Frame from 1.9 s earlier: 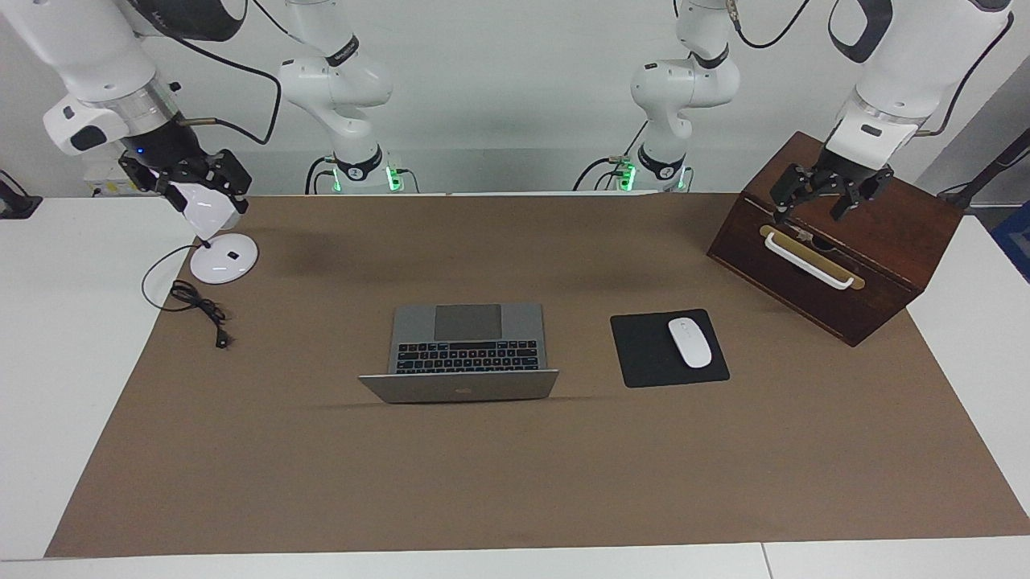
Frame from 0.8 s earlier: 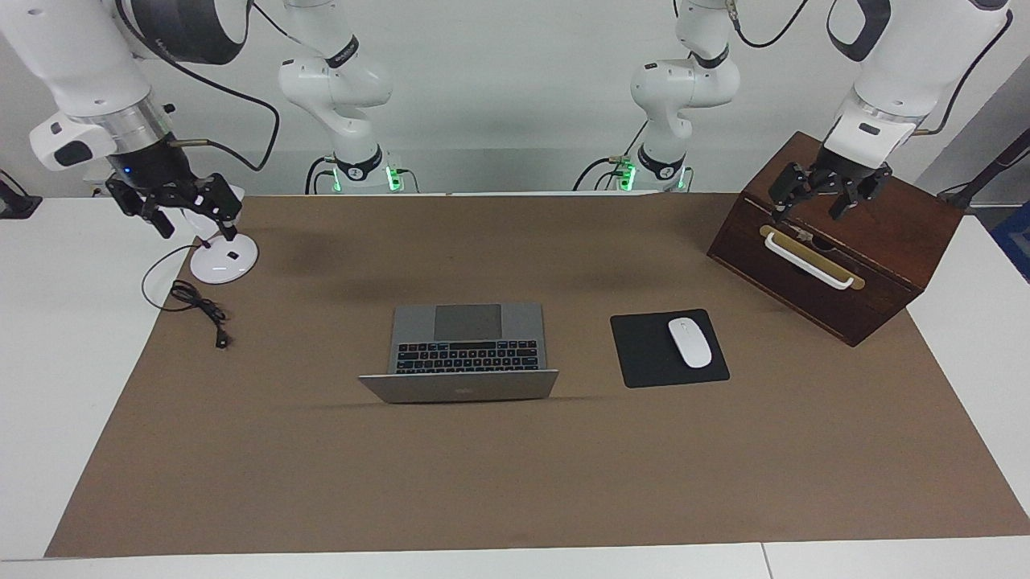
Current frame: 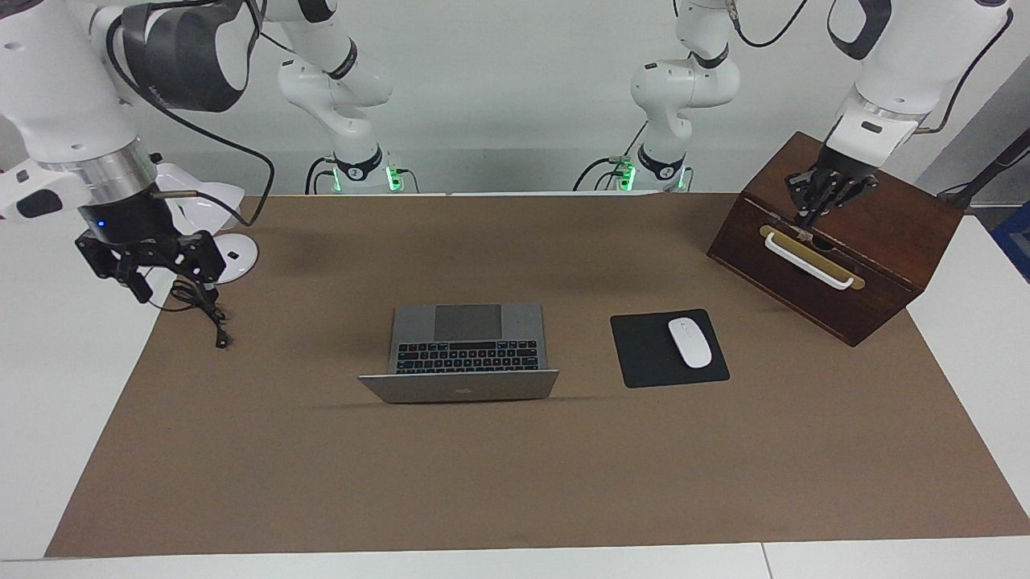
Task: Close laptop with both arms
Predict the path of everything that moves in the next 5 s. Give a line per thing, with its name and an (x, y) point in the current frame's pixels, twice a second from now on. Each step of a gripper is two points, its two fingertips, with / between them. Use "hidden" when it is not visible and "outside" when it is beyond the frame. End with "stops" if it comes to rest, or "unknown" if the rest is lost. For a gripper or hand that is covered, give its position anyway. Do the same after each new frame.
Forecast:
robot's left gripper: (800, 222)/(810, 222) (811, 236)/(811, 236) (769, 271)/(770, 271) (677, 284)/(678, 284) (590, 284)/(590, 284) (547, 291)/(547, 292) (533, 304)/(533, 304) (532, 309)/(532, 309) stops
robot's right gripper: (148, 297)/(210, 299) (184, 385)/(238, 384) (259, 421)/(268, 421) (336, 434)/(337, 434) (401, 422)/(402, 422) (441, 417)/(441, 417) (475, 408)/(475, 408) (468, 397)/(469, 397) (464, 380)/(464, 380) (463, 362)/(463, 362) (465, 343)/(465, 343)

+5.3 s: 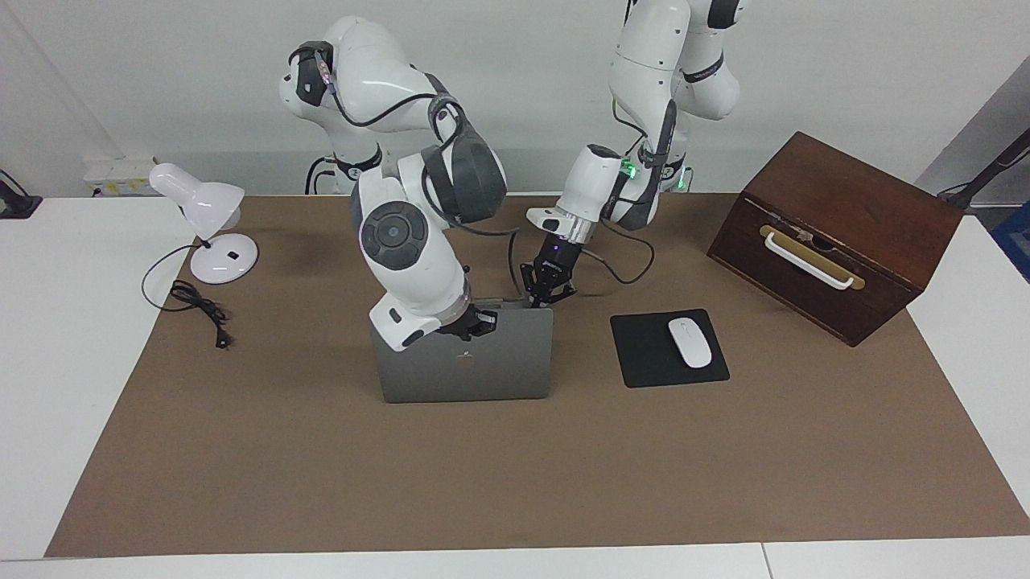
robot's left gripper: (532, 317)/(533, 317) (532, 317)/(533, 317) (532, 317)/(533, 317) (533, 317)/(533, 317) (533, 317)/(533, 317) (533, 316)/(533, 317) (533, 316)/(533, 317) (533, 316)/(533, 317) (533, 317)/(533, 317) (536, 314)/(536, 315) (550, 304)/(551, 304)
robot's right gripper: (466, 336)/(467, 336) (453, 319)/(453, 319) (462, 323)/(463, 323) (473, 338)/(473, 338) (475, 345)/(476, 345) (478, 346)/(478, 346) (478, 346)/(479, 346) (471, 334)/(471, 334) (446, 318)/(447, 318) (352, 298)/(353, 298) (266, 237)/(267, 237)

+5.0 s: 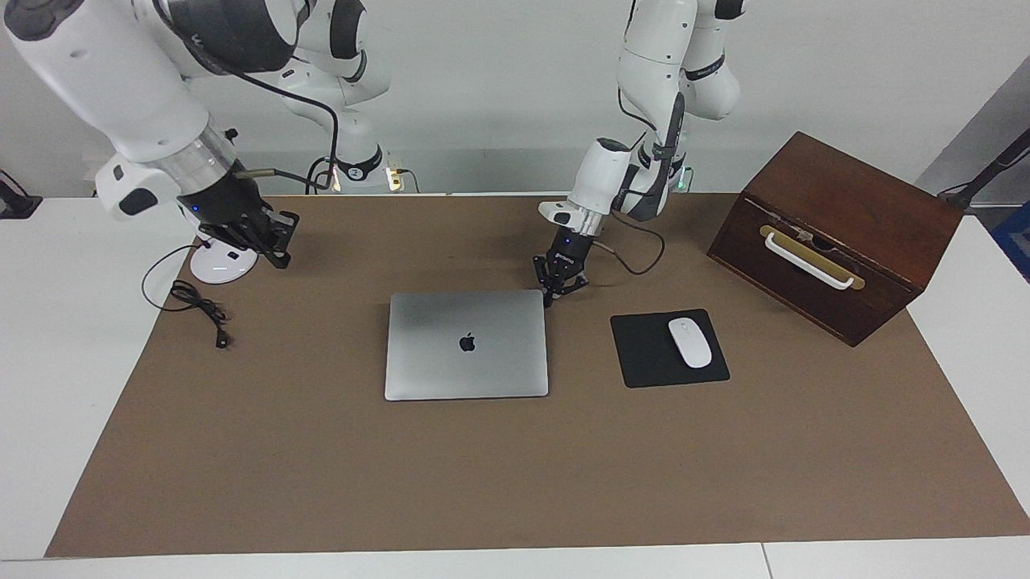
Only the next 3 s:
robot's left gripper: (550, 304)/(550, 304) (584, 271)/(584, 271) (651, 233)/(662, 237) (724, 224)/(770, 229) (782, 218)/(829, 218) (805, 204)/(859, 200) (796, 202)/(848, 196)
robot's right gripper: (267, 239)/(268, 239) (232, 170)/(236, 169) (229, 191)/(266, 191) (204, 209)/(261, 211) (195, 205)/(254, 207) stops

